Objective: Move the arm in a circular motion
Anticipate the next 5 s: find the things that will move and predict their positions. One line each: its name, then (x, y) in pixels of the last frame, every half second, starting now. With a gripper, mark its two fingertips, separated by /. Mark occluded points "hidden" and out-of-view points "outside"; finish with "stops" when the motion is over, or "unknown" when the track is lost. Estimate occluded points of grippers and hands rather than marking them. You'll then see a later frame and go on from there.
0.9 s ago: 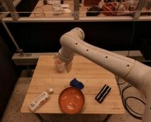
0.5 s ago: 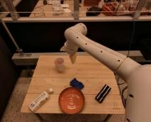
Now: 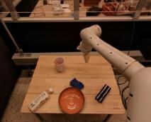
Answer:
robot's right gripper: (87, 62)/(79, 50) (102, 66)/(96, 53) (113, 79)/(106, 63) (105, 89)/(97, 72) (89, 92)/(78, 75) (71, 89)/(58, 75) (67, 73)/(53, 61) (76, 62)/(64, 51) (89, 62)/(81, 51) (103, 68)/(97, 56) (110, 81)/(104, 66)

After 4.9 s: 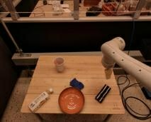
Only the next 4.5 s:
robot's right gripper: (109, 78)/(104, 64) (103, 89)/(95, 72) (88, 93)/(77, 76) (69, 88)/(56, 72) (65, 72)/(54, 58) (78, 62)/(69, 49) (92, 61)/(85, 48) (106, 70)/(101, 56) (111, 82)/(104, 66) (98, 87)/(89, 70)

